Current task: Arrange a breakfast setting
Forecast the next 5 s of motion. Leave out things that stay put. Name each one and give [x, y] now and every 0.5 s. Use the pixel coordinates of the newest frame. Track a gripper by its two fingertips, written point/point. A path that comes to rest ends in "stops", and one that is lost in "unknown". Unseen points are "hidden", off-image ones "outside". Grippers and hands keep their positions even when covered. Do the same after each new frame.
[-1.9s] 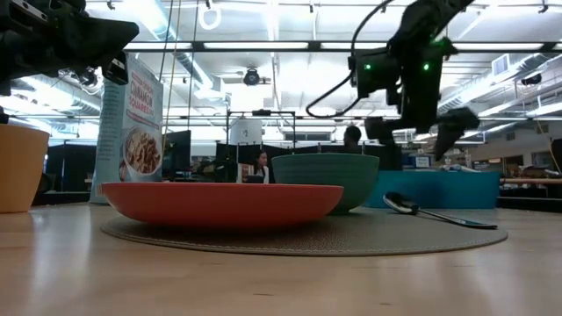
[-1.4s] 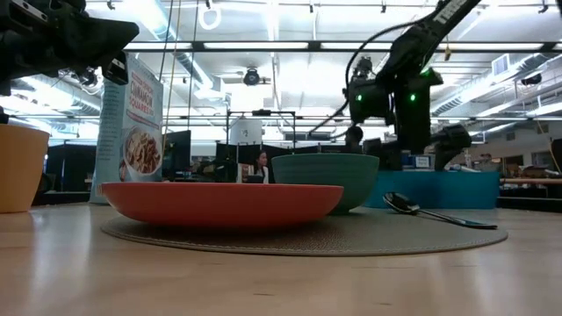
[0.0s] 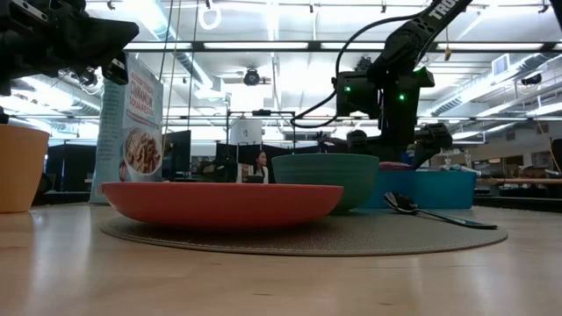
red apple: [393, 181] hidden hidden hidden hidden hidden hidden hidden hidden [367, 168] [318, 128]
robot's right gripper: [375, 172]/[414, 169] [375, 172]/[413, 170] [368, 176]/[408, 176] [364, 181]/[403, 178] [342, 166]/[378, 161] [380, 170]/[416, 159] [406, 167]/[440, 152] [356, 164]/[391, 161] [353, 194]/[391, 190] [354, 192]/[387, 190] [318, 115]/[347, 117]

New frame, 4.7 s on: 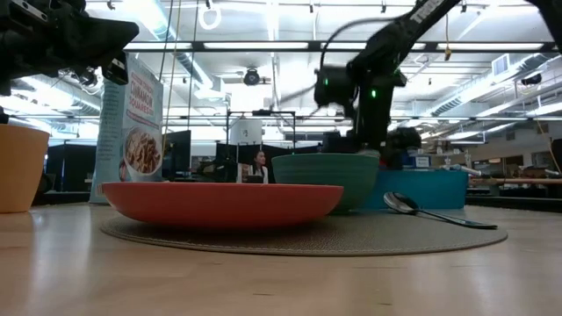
red apple: [367, 168] [286, 102] [231, 67] [216, 76] [211, 70] [211, 71] [209, 63] [207, 54] [205, 44] [203, 46] [207, 81]
robot's left gripper: [137, 30]/[137, 30] [137, 30]/[137, 30] [135, 15]/[135, 14] [138, 15]/[138, 15] [168, 34]/[164, 30] [210, 35]/[200, 22] [209, 28]/[200, 16] [206, 17]/[195, 4] [202, 6]/outside [199, 2]/[198, 1] [210, 33]/[210, 32]
robot's right gripper: [351, 172]/[382, 169] [274, 81]/[303, 86] [191, 46]/[213, 69] [184, 51]/[203, 67] [183, 42]/[201, 56] [183, 39]/[200, 54] [181, 34]/[199, 49] [179, 25]/[199, 38] [178, 8]/[199, 24] [178, 7]/[201, 23] outside/[218, 22]

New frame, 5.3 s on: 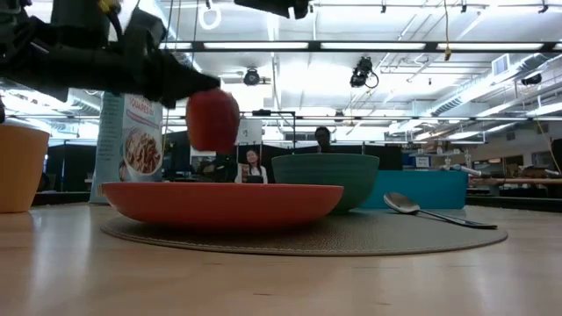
red apple: [212, 121] [223, 148] [232, 168] [239, 179] [237, 180] [233, 179] [228, 178] [227, 177] [236, 177] [240, 183] hidden
robot's left gripper: [219, 85]/[219, 84] [230, 113]/[230, 112] [247, 131]/[247, 131] [244, 145]/[245, 144] [242, 150]/[245, 149] [242, 150]/[244, 150] [240, 140]/[240, 140] [233, 148]/[234, 148] [237, 136]/[238, 136] [236, 129]/[239, 126] [242, 137]/[246, 133]
robot's right gripper: outside/[236, 1] outside/[238, 3] outside/[238, 4] outside/[238, 7] outside/[239, 9] outside/[246, 22] outside/[246, 22] outside/[247, 25] [267, 18]/[276, 48] [375, 94]/[367, 109] [369, 109]/[366, 117]

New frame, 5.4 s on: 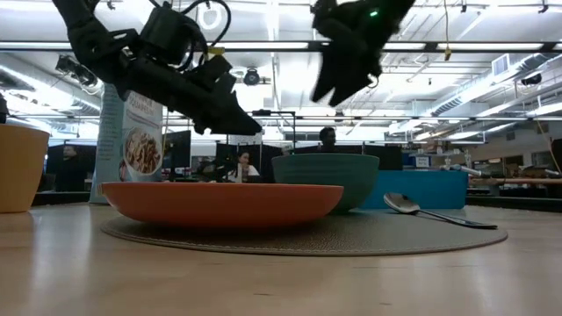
red apple: hidden hidden hidden hidden hidden hidden hidden [266, 163] [236, 166] [232, 171] [234, 166]
robot's left gripper: [255, 132]/[260, 129] [223, 132]/[226, 129] [221, 133]/[221, 129] [221, 133]/[221, 129] [220, 135]/[220, 132] [220, 135]/[220, 132] [220, 135]/[220, 132] [216, 115]/[216, 110] [191, 82]/[184, 74] [176, 86]/[165, 77] [165, 66]/[154, 56]
robot's right gripper: [314, 102]/[331, 106] [272, 129]/[295, 133] [280, 178]/[298, 178] [279, 185]/[291, 186] [281, 194]/[289, 195] [288, 193]/[292, 194] [288, 189]/[289, 189] [234, 121]/[234, 122] [209, 142]/[210, 142] [207, 155]/[208, 155] [211, 137]/[212, 137]

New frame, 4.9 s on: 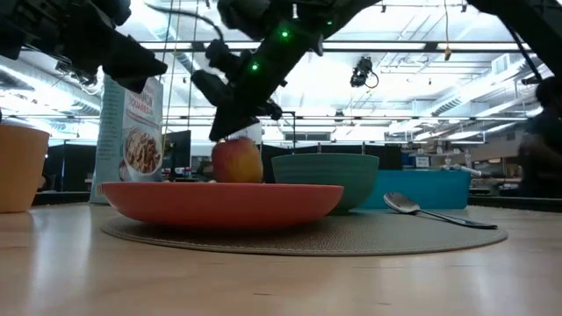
red apple: [237, 164] [224, 171] [223, 174] [222, 176] stops
robot's right gripper: [212, 139]/[213, 139] [205, 142]/[206, 142] [205, 142]/[207, 143] [206, 150]/[208, 150] [203, 145]/[205, 145] [200, 145]/[206, 146] [207, 111]/[218, 113] [362, 111]/[362, 110] [370, 162]/[373, 157] [367, 169]/[369, 168] [356, 146]/[358, 142]

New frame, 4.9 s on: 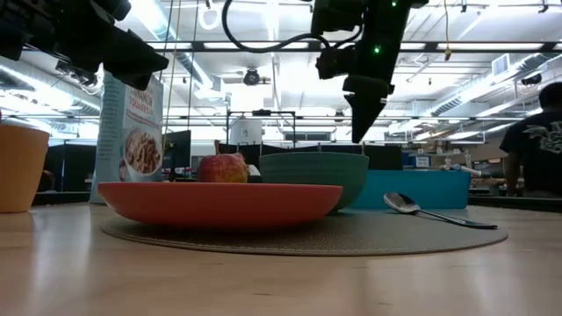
green bowl: [314, 182] [316, 182] [317, 182] [317, 182] [337, 181] [337, 181] [329, 181] stops
red-orange plate: [220, 205] [219, 205] [217, 205] [217, 205] [211, 206] [211, 206] [197, 207] stops
robot's left gripper: [167, 63]/[154, 54] [166, 54]/[151, 43] [166, 53]/[151, 42] [167, 51]/[152, 40] [166, 51]/[152, 40] [166, 52]/[151, 41] [166, 50]/[152, 38] [164, 57]/[150, 45] [113, 65]/[103, 50] [28, 96]/[23, 88] [29, 117]/[28, 114]
robot's right gripper: [356, 143]/[358, 140] [305, 139]/[309, 137] [300, 167]/[300, 165] [302, 161]/[303, 159] [298, 164]/[298, 165] [372, 159]/[370, 158] [349, 163]/[348, 163] [340, 133]/[340, 134] [301, 114]/[301, 115] stops

